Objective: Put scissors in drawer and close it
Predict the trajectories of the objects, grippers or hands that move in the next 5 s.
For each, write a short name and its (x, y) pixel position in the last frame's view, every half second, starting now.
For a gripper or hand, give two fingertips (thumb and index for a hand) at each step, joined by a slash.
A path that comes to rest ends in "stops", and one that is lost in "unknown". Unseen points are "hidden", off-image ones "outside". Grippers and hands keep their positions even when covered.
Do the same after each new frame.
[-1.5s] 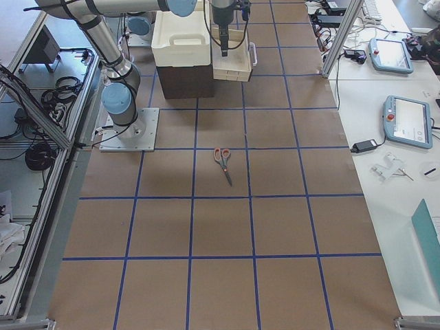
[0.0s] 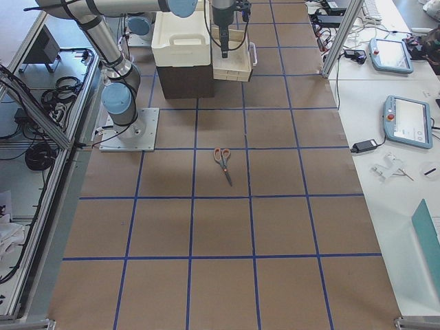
robot's right gripper: (224, 44)/(225, 58) (225, 45)/(225, 58) (225, 47)/(227, 60) (226, 60)/(234, 73) (226, 83)/(241, 95) (228, 112)/(248, 121) (233, 134)/(255, 138) (231, 140)/(253, 143) (227, 147)/(247, 148) (224, 155)/(244, 154) (221, 165)/(240, 162)

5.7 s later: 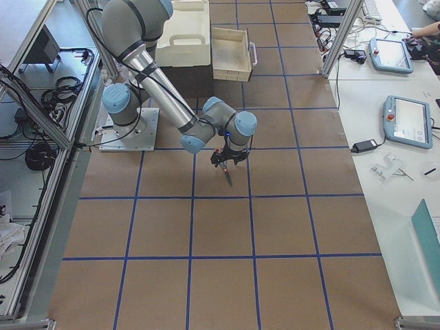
orange-handled scissors: (223, 164) (223, 164) (223, 163) (230, 154) (236, 145) (243, 124) (246, 98) (244, 72) (241, 56) (238, 49) (236, 52)
human hand: (415, 36)/(411, 35) (415, 37)/(411, 36) (415, 36)/(411, 36) (409, 29)/(405, 28) (403, 22)/(399, 20) (409, 28)/(404, 26) (414, 34)/(409, 32) stops
robot's right gripper: (216, 166)/(234, 164) (215, 168)/(229, 166) (219, 168)/(225, 167) (223, 166)/(230, 165) (232, 154)/(239, 153) (240, 129)/(247, 128) (244, 97)/(251, 97) (242, 72)/(249, 72) (237, 57)/(243, 58) (234, 49)/(240, 49) (231, 49)/(237, 49)

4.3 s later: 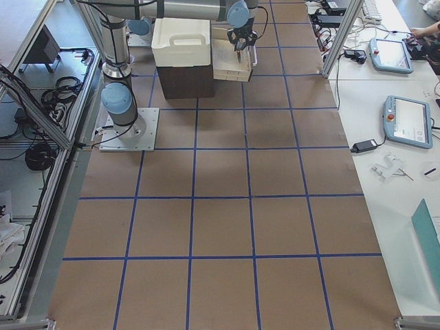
robot's left gripper: outside outside outside outside outside outside/(242, 3) (255, 17)/(257, 27) (265, 35)/(269, 44) (268, 49)/(272, 60) (265, 56)/(267, 67) (260, 60)/(263, 71)
robot's right gripper: (235, 51)/(242, 51) (231, 48)/(237, 48) (231, 50)/(237, 51) (227, 40)/(244, 42) (237, 38)/(253, 45) (240, 47)/(249, 60) (238, 49)/(242, 64) (236, 50)/(238, 64) (235, 47)/(237, 61) (234, 47)/(236, 61) (231, 42)/(234, 56)

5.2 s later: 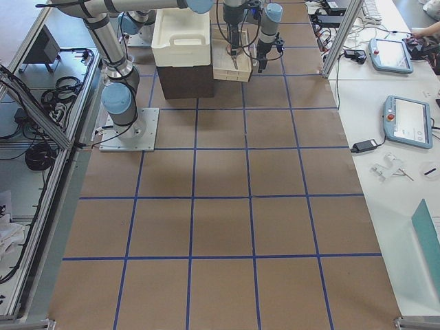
wooden drawer with white handle: (231, 54) (229, 54) (227, 54) (224, 53) (216, 53) (208, 52) (202, 52) (196, 52) stops
robot's left gripper: (259, 61)/(261, 72) (255, 64)/(257, 75) (254, 61)/(255, 72) (251, 56)/(252, 67) (246, 50)/(247, 62) (238, 48)/(239, 60) (227, 46)/(227, 58) (222, 45)/(221, 57) (232, 39)/(232, 50) (236, 15)/(236, 25) outside/(234, 5)

